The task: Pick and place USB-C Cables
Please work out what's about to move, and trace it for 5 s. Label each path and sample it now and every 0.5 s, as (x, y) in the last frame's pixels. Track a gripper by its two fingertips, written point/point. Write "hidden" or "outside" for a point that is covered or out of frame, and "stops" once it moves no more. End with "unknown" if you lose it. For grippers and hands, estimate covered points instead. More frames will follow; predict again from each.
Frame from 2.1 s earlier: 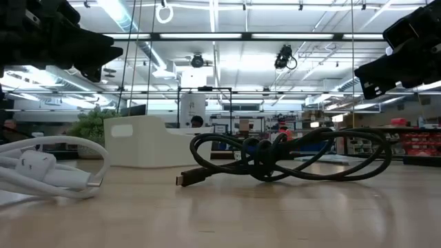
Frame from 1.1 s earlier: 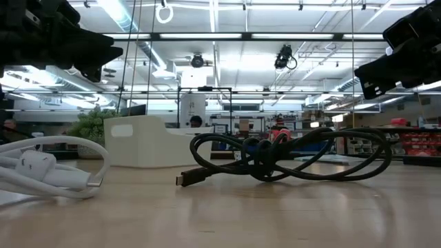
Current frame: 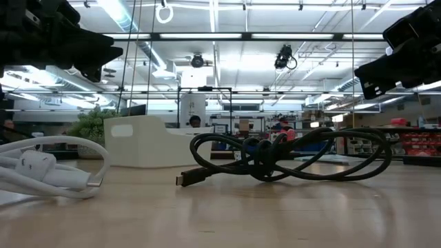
robot's right gripper: (359, 71)/(355, 73) (359, 71)/(355, 73) (359, 71)/(355, 73) (356, 50)/(352, 53) (358, 16)/(354, 20) (341, 39)/(339, 43) (328, 65)/(326, 69) (303, 60)/(301, 63) (269, 97)/(263, 105) (249, 109)/(240, 116) (247, 131)/(237, 131)

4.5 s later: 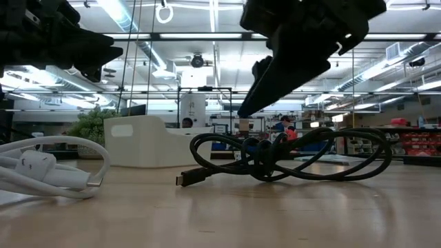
black knotted USB-C cable: (284, 156) (284, 156) (284, 156) (283, 155) (283, 156) (262, 148) (213, 115) (183, 82) (171, 66) (159, 76) (162, 101)
robot's right gripper: (249, 109)/(240, 116) (247, 131)/(237, 131) (266, 143)/(253, 137) (270, 163)/(258, 154) (278, 170)/(272, 166) (268, 139)/(263, 136) (220, 117)/(217, 112) (178, 74)/(177, 68) (172, 65)/(171, 64) (145, 82)/(146, 81) (158, 104)/(158, 103)

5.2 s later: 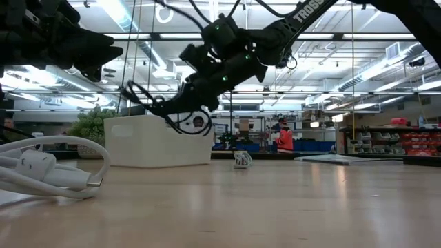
black knotted USB-C cable: (167, 110) (175, 125) (172, 143) stops
white coiled USB-C cable: (243, 160) (243, 160) (243, 160) (243, 160) (243, 160) (243, 160) (244, 160) (259, 158) (264, 158) (267, 159) (268, 159)
white plastic bin: (158, 142) (171, 142) stops
robot's right gripper: (162, 111)/(162, 109) (172, 126)/(170, 121) (184, 94)/(182, 88) (249, 127)/(237, 124) (251, 153)/(232, 147) (248, 155)/(231, 150) (243, 160)/(232, 155) (241, 159)/(236, 157) (233, 148)/(232, 147) (264, 155)/(255, 152) (262, 164)/(257, 163)

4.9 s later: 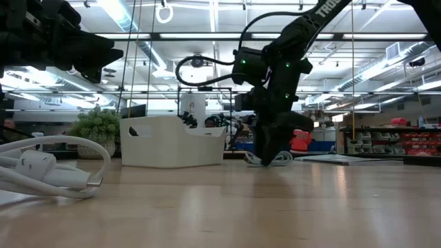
white coiled USB-C cable: (269, 159) (249, 142) (209, 110) (183, 110) hidden hidden hidden hidden hidden hidden hidden
robot's right gripper: (264, 165)/(257, 162) (248, 151)/(248, 151) (192, 96)/(192, 95) (179, 116)/(177, 113) (179, 101)/(176, 94) (156, 38)/(147, 47) (187, 59)/(177, 59) (222, 61)/(215, 61) (337, 79)/(327, 86) outside outside

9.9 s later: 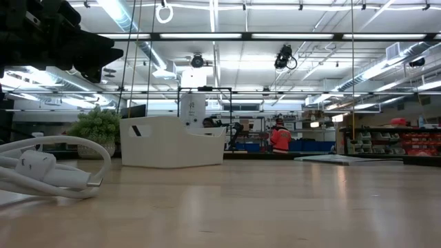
black knotted USB-C cable: (172, 143) (172, 143) (172, 143) (172, 143) (172, 143) (172, 143) (172, 143) (172, 143) (175, 144) (179, 144) (182, 144)
black cable with red tie: hidden hidden hidden hidden hidden hidden (262, 59) (227, 74) (211, 95) (196, 116) (181, 137)
white plastic bin: (172, 143) (172, 143) (172, 143) (172, 143) (172, 143) (172, 143) (172, 143) (172, 143) (176, 143) (179, 143) (183, 143)
robot's right gripper: outside outside outside outside (360, 29)/(357, 33) (293, 44)/(291, 46) (258, 64)/(256, 66) (224, 74)/(223, 76) (171, 74)/(170, 73) (177, 120)/(175, 117) (187, 142)/(180, 134)

